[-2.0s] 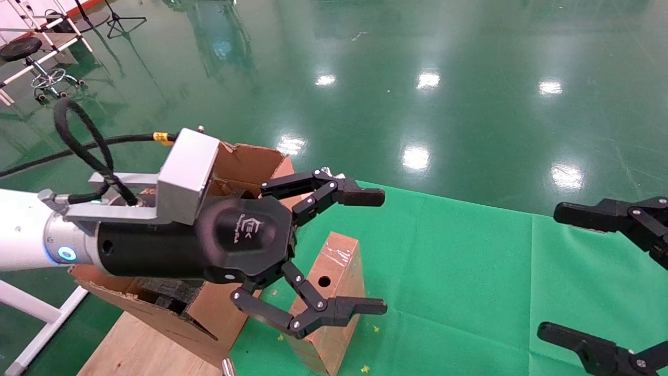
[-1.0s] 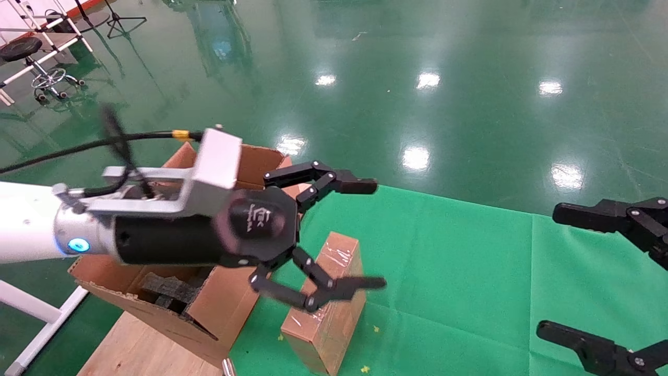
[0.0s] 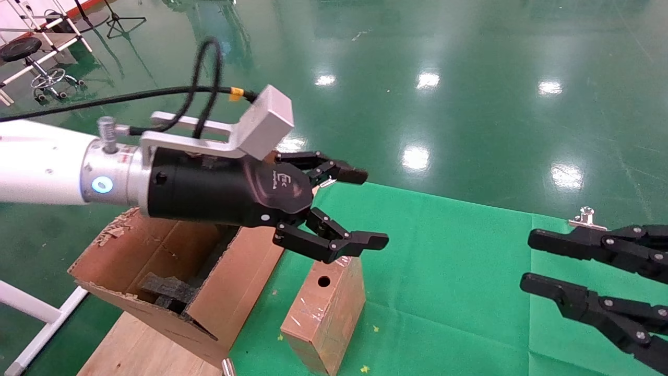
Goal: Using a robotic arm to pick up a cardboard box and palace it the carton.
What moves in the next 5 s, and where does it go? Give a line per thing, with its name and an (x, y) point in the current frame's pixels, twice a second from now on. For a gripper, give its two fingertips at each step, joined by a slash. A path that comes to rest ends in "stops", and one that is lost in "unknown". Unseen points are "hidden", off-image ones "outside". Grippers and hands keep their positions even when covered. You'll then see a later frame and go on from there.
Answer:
small brown cardboard box: (325, 303) (325, 303) (325, 303) (325, 303) (325, 303) (324, 303) (323, 303) (319, 294) (288, 154) (182, 121) (132, 198)
robot's left gripper: (379, 256)/(368, 197) (361, 278)/(347, 231) (351, 282)/(334, 239) (351, 301)/(333, 258) (350, 315)/(332, 272) (350, 315)/(332, 272) (350, 313)/(334, 276) (349, 283)/(340, 263) (302, 141)/(295, 131) (186, 109)/(179, 100) (160, 174)/(154, 167)

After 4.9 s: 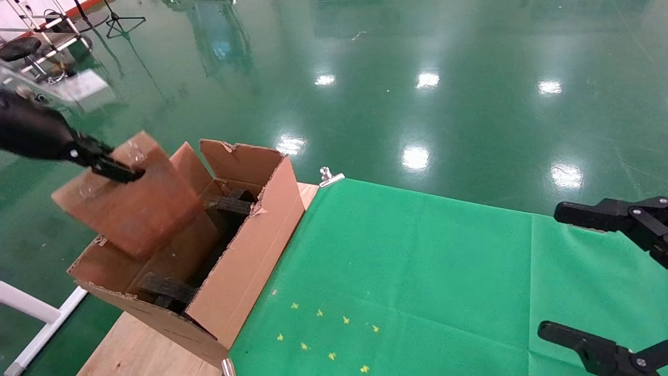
small brown cardboard box: (129, 195) (143, 207) (159, 226) (165, 237) (178, 245) (193, 252) (202, 257) stops
robot's left gripper: (161, 168)/(154, 160) (165, 185)/(158, 179) (176, 211)/(170, 206) (179, 231)/(173, 226) (179, 234)/(172, 228) (182, 237)/(167, 225) (212, 198)/(189, 182) (224, 153)/(199, 136) (254, 156)/(232, 136) (304, 171)/(286, 142) (345, 201)/(332, 158)

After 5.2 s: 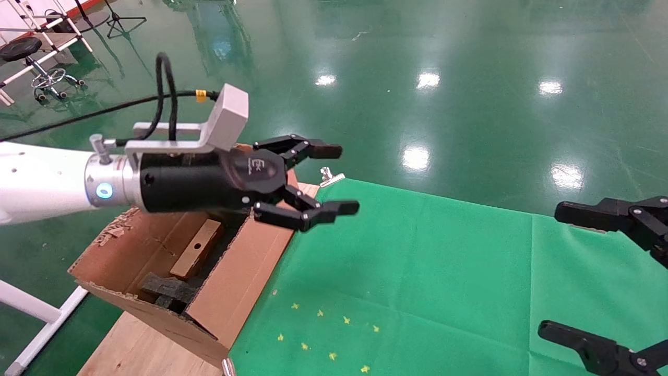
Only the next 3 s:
robot's left gripper: (358, 222)/(348, 170) (381, 313)/(382, 222) (383, 351)/(389, 244) (382, 339)/(387, 237) stops

